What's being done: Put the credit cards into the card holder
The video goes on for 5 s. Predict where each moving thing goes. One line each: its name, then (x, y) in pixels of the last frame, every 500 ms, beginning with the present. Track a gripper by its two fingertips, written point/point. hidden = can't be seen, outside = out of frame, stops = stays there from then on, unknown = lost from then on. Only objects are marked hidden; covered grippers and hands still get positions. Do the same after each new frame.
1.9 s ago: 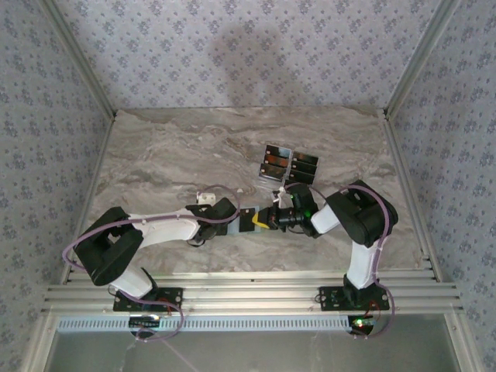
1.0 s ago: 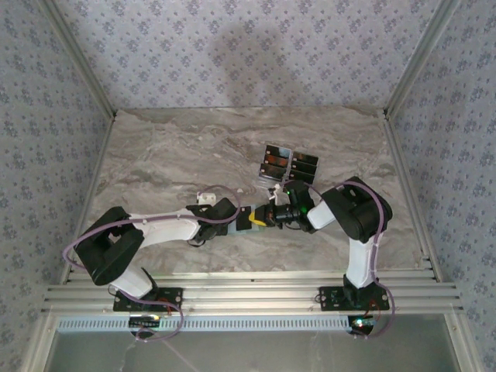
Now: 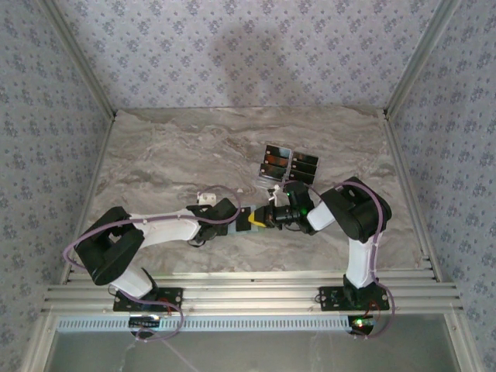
robot's left gripper: (190, 221)/(217, 221) (189, 221)/(217, 221) (188, 220)/(216, 220) (188, 220)/(216, 220) (184, 221)/(212, 221) (184, 221)/(211, 221) (184, 221)/(211, 221) (184, 221)/(211, 221) (184, 221)/(211, 221) (179, 215)/(207, 212) (179, 215)/(207, 211)

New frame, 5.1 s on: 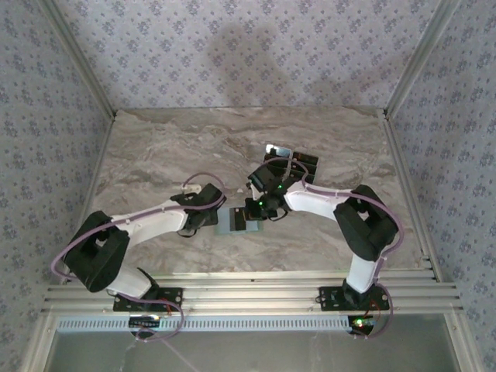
black credit card: (238, 219) (236, 219) (229, 219) (226, 219) (228, 220) (230, 221) (230, 221) (229, 221) stops
robot's right gripper: (247, 217)/(249, 217) (245, 220)/(247, 220) (238, 220)/(239, 220) (235, 220)/(237, 220) (246, 221)/(249, 221) (241, 215)/(243, 215) (238, 216)/(240, 216) (237, 220)/(239, 220) stops

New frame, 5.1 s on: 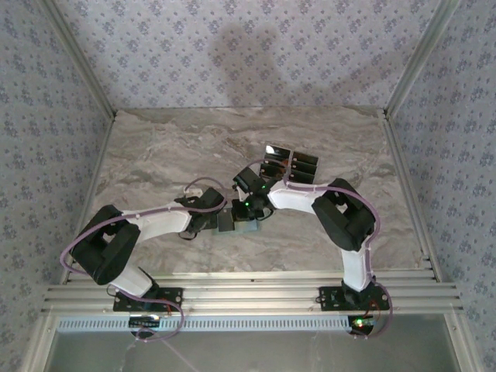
robot's left gripper: (180, 220)/(206, 218) (179, 220)/(206, 218) (179, 214)/(206, 210) (182, 213)/(210, 209) (186, 210)/(213, 206) (190, 220)/(218, 218) (192, 222)/(219, 220) (193, 222)/(220, 221) (199, 221)/(226, 222) (209, 220)/(235, 223) (209, 220)/(236, 223)
robot's right gripper: (235, 219)/(236, 219) (234, 213)/(240, 213) (242, 209)/(252, 208) (242, 213)/(253, 212) (235, 213)/(245, 213) (234, 212)/(244, 213) (240, 211)/(250, 211) (239, 213)/(250, 212) (234, 214)/(244, 213) stops

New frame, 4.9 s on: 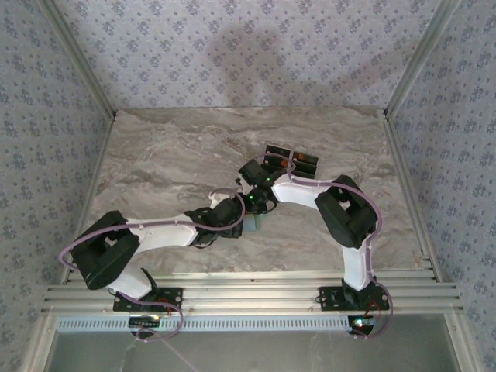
robot's left gripper: (209, 220)/(236, 223) (208, 221)/(234, 224) (207, 222)/(233, 224) (194, 217)/(222, 217) (184, 219)/(213, 218) (182, 220)/(210, 218) (194, 209)/(221, 208) stops
robot's right gripper: (233, 214)/(243, 213) (241, 215)/(251, 215) (240, 216)/(250, 217) (226, 212)/(237, 213) (212, 216)/(222, 216) (223, 193)/(234, 192) (282, 173)/(292, 168) (293, 184)/(300, 178) stops

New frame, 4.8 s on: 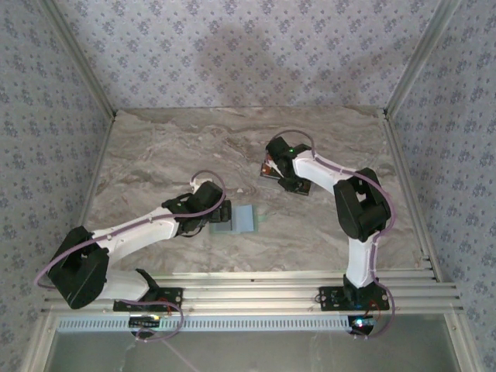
black credit card: (300, 178) (295, 181) (294, 183) (294, 183) (294, 183) (294, 183) (294, 183) (294, 183) (293, 183) (289, 187) (276, 195)
robot's right gripper: (297, 185)/(302, 179) (290, 190)/(295, 184) (285, 190)/(289, 184) (292, 186)/(298, 179) (292, 190)/(297, 184) (293, 189)/(296, 185) (293, 189)/(296, 185) (292, 190)/(296, 185) (293, 189)/(296, 185) (294, 187)/(295, 186) (288, 179)/(288, 179)

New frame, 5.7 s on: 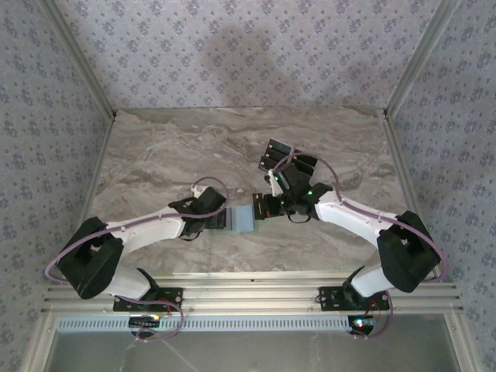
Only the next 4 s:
black credit card: (258, 206) (247, 210) (241, 212) (237, 214) (235, 215) stops
robot's right gripper: (262, 208)/(262, 208) (249, 211)/(250, 211) (244, 214)/(245, 214) (240, 217)/(241, 217) (239, 218)/(239, 218) (239, 217)/(239, 218) stops

